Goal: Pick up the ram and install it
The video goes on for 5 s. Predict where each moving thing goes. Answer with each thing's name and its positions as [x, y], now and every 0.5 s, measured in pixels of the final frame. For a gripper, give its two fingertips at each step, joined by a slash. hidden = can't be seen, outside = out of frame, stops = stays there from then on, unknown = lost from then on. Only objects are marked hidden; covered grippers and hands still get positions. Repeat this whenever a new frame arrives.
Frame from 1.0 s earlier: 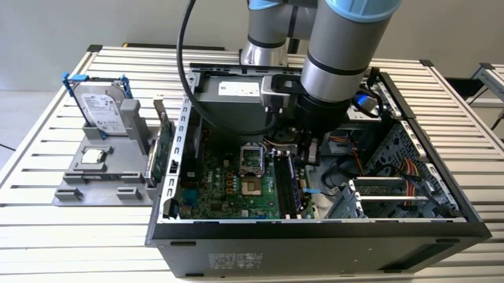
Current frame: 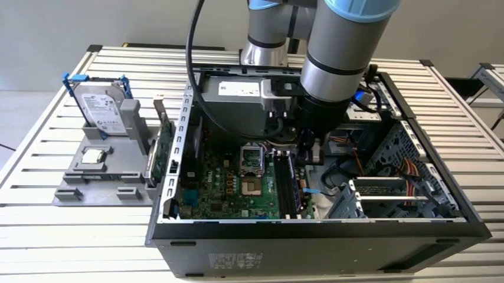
gripper: [300, 164]/[300, 164] [300, 164]/[300, 164] [299, 164]/[299, 164] [298, 166]/[298, 166] [297, 168]/[297, 168] [297, 169]/[297, 169] [296, 171]/[296, 171] stops

